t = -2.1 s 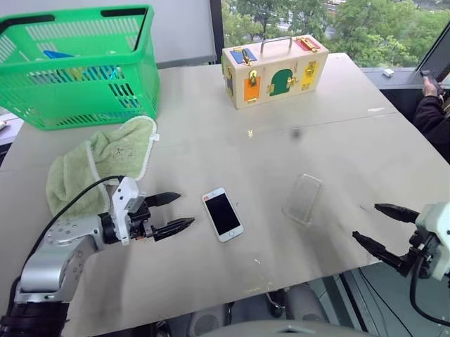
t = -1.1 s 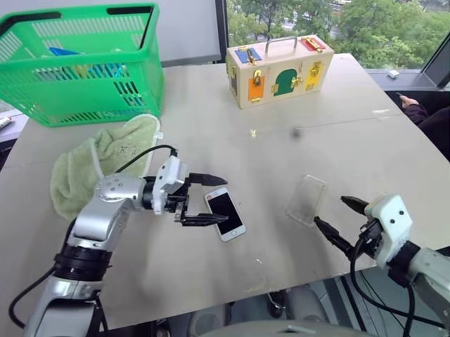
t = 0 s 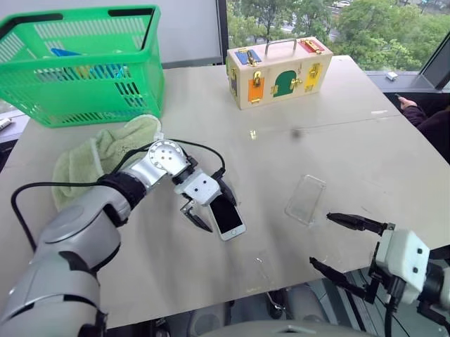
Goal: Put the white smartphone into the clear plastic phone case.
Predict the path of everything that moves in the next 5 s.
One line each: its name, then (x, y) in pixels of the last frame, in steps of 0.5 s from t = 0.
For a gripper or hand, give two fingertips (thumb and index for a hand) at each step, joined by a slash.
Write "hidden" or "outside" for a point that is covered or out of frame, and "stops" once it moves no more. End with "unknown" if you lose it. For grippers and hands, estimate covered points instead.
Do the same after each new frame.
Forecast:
white smartphone: (224, 214) (227, 212) (231, 210) (232, 208) (233, 207) (237, 205) (254, 191) (261, 184) (269, 176) (272, 173) hidden
clear plastic phone case: (306, 200) (308, 200) (310, 200) (310, 200) (310, 200) (310, 200) (310, 200) (310, 200) (310, 200) (296, 201) (261, 204)
left gripper: (236, 206)/(212, 232) (237, 207)/(217, 231) (240, 204)/(226, 226) (244, 205)/(232, 227) (248, 197)/(230, 225) (250, 194)/(235, 219) (263, 181)/(259, 204) (266, 174)/(264, 201) (268, 168)/(268, 198) (254, 166)/(256, 200) (225, 178)/(231, 210)
right gripper: (326, 216)/(309, 259) (325, 216)/(308, 258) (324, 217)/(307, 258) (324, 216)/(306, 254) (325, 218)/(306, 256) (325, 219)/(305, 255) (328, 209)/(305, 241) (330, 204)/(309, 226) (332, 199)/(313, 210) (315, 200)/(307, 206) (266, 194)/(262, 203)
hand on the left: (399, 98)/(403, 98) (402, 101)/(406, 100) (404, 103)/(408, 103) (406, 102)/(409, 101) (417, 104)/(424, 101) (425, 112)/(435, 109) (428, 120)/(439, 117) (430, 122)/(432, 119) (431, 123)/(425, 121) (430, 122)/(419, 121) (427, 119)/(415, 120)

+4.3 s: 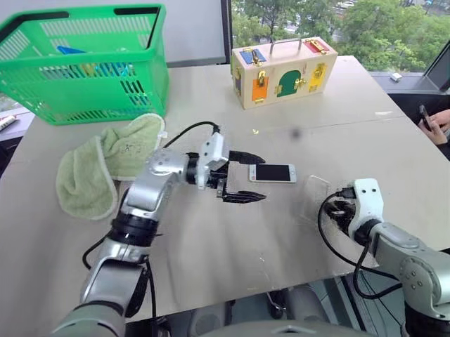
white smartphone: (272, 173) hidden hidden (268, 173) (265, 172) (262, 172) (259, 176) (245, 187) (231, 198) (224, 202) (223, 202)
clear plastic phone case: (310, 200) (275, 203) (240, 205) (219, 205) stops
left gripper: (266, 161)/(266, 197) (237, 173)/(241, 206) (208, 185)/(215, 215) (196, 191)/(204, 220) (205, 194)/(212, 225) (199, 197)/(208, 228) (191, 197)/(202, 226) (188, 197)/(200, 224) (185, 197)/(198, 223) (185, 197)/(198, 223) (188, 194)/(201, 220)
right gripper: (335, 202)/(326, 207) (286, 197)/(280, 204) (236, 191)/(235, 202) (225, 171)/(225, 193) (260, 157)/(255, 185) (267, 160)/(263, 182) (264, 166)/(261, 187) (251, 176)/(249, 198) (239, 186)/(237, 209) (233, 189)/(231, 212) (232, 189)/(231, 212)
hand on the left: (432, 123)/(421, 121) (428, 120)/(417, 120) (425, 117)/(412, 119) (426, 117)/(411, 119) (424, 115)/(409, 117) (420, 113)/(406, 116) (424, 115)/(409, 117) stops

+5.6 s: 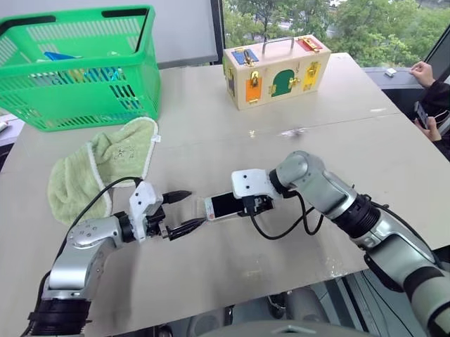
white smartphone: (229, 204) (226, 208) (226, 211) (226, 211) (228, 210) (237, 208) (242, 206) (242, 206) (243, 206) (247, 204) (247, 204)
clear plastic phone case: (221, 207) (221, 213) (221, 216) (221, 216) (223, 216) (232, 213) (238, 211) (238, 211) (239, 211) (243, 209) (243, 209)
left gripper: (192, 192)/(207, 219) (192, 194)/(207, 220) (187, 196)/(202, 219) (172, 200)/(185, 215) (183, 220)/(184, 222) (205, 217)/(206, 220) (214, 218)/(215, 221) (203, 222)/(204, 224) (213, 222)/(214, 224) (217, 219)/(217, 222) (218, 218)/(218, 220)
right gripper: (238, 191)/(238, 214) (237, 191)/(236, 219) (235, 189)/(234, 214) (247, 197)/(248, 199) (258, 203)/(259, 205) (269, 207)/(269, 210) (277, 210)/(277, 212) (277, 206)/(277, 209) (282, 206)/(282, 209) (283, 206)/(283, 209) (281, 202)/(281, 205)
hand on the left: (430, 118)/(416, 121) (429, 117)/(414, 119) (428, 116)/(415, 118) (429, 115)/(420, 113) (430, 116)/(420, 114) (430, 115)/(420, 114) (430, 115)/(420, 115) (432, 117)/(422, 117) (434, 118)/(423, 117) (440, 121)/(429, 121) (438, 121)/(427, 121)
hand on the right: (410, 72)/(412, 67) (408, 72)/(410, 67) (406, 71)/(408, 67) (406, 71)/(408, 67) (407, 73)/(409, 68) (406, 73)/(408, 68) (406, 73)/(408, 68) (408, 75)/(410, 70) (409, 77)/(411, 72) (415, 80)/(417, 75) (413, 83)/(415, 78)

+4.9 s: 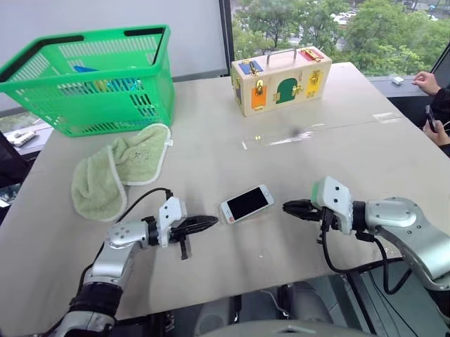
white smartphone: (247, 204) (247, 204) (248, 205) (249, 206) (250, 206) (254, 205) (266, 197) (268, 196) (266, 201) (262, 201) (262, 201)
clear plastic phone case: (243, 209) (243, 209) (243, 210) (243, 212) (245, 212) (248, 211) (262, 203) (262, 201) (262, 203) (259, 203) (258, 203)
left gripper: (218, 218)/(218, 220) (218, 215)/(219, 217) (218, 217)/(219, 220) (219, 220)/(219, 222) (216, 221)/(216, 224) (218, 223)/(219, 226) (236, 211)/(236, 213) (227, 206)/(228, 209) (228, 207)/(229, 210) (227, 204)/(228, 206) (216, 206)/(217, 208)
right gripper: (283, 206)/(283, 209) (273, 186)/(273, 189) (272, 194)/(272, 197) (271, 202)/(271, 205) (272, 207)/(272, 210) (274, 206)/(274, 209) (275, 191)/(275, 194) (275, 170)/(276, 173) (274, 182)/(275, 184) (261, 178)/(261, 181) (249, 195)/(250, 198)
hand on the left: (438, 121)/(427, 121) (438, 121)/(427, 121) (440, 120)/(429, 120) (442, 119)/(430, 118) (443, 119)/(431, 117) (442, 119)/(431, 118) (441, 119)/(430, 117) (442, 119)/(430, 118) (437, 118)/(427, 116) (433, 115)/(422, 113) (431, 116)/(420, 115)
hand on the right: (413, 83)/(415, 78) (413, 83)/(415, 78) (415, 80)/(417, 75) (416, 76)/(418, 71) (417, 76)/(419, 71) (417, 77)/(419, 72) (415, 77)/(417, 72) (416, 77)/(418, 72) (411, 76)/(414, 72) (407, 75)/(409, 70) (405, 76)/(407, 72)

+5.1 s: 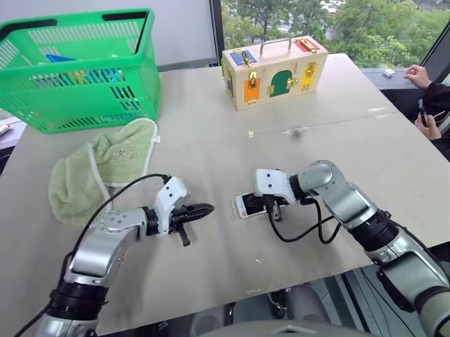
left gripper: (214, 206)/(214, 209) (213, 209)/(214, 211) (218, 208)/(219, 210) (228, 212)/(229, 214) (238, 214)/(238, 216) (237, 213)/(238, 215) (233, 213)/(233, 215) (240, 194)/(241, 197) (250, 201)/(250, 204) (250, 203)/(250, 206) (250, 205)/(250, 208)
right gripper: (247, 200)/(248, 203) (258, 180)/(258, 182) (297, 183)/(297, 186) (301, 187)/(301, 190) (300, 191)/(301, 194) (293, 195)/(293, 198) (284, 194)/(285, 197) (285, 180)/(285, 183) (271, 191)/(272, 194) (272, 194)/(272, 197) (273, 200)/(274, 202)
hand on the left: (430, 117)/(420, 115) (432, 116)/(421, 114) (439, 119)/(428, 117) (441, 119)/(430, 117) (439, 119)/(429, 117) (434, 117)/(424, 115) (428, 114)/(418, 113) (434, 116)/(423, 114) (430, 116)/(420, 114) (428, 119)/(417, 117) (427, 122)/(416, 121)
hand on the right: (404, 77)/(406, 72) (405, 76)/(407, 72) (413, 79)/(415, 74) (414, 78)/(416, 74) (412, 78)/(415, 73) (408, 77)/(410, 72) (401, 75)/(404, 70) (407, 76)/(409, 71) (404, 77)/(406, 72) (401, 80)/(404, 75) (401, 84)/(403, 79)

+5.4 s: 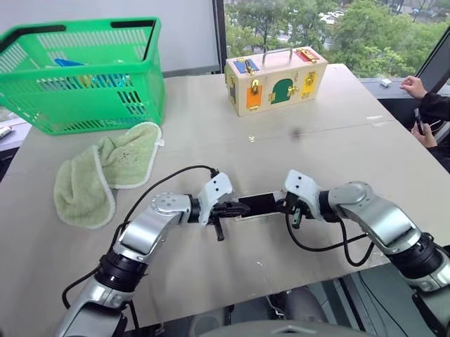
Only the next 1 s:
left gripper: (250, 207)/(250, 210) (232, 173)/(244, 184) (219, 159)/(238, 175)
right gripper: (275, 204)/(276, 206) (288, 182)/(278, 200) (309, 171)/(293, 197)
hand on the left: (426, 125)/(416, 124) (432, 121)/(422, 119) (436, 119)/(425, 116)
hand on the right: (400, 87)/(402, 83) (406, 81)/(408, 76) (409, 77)/(411, 73)

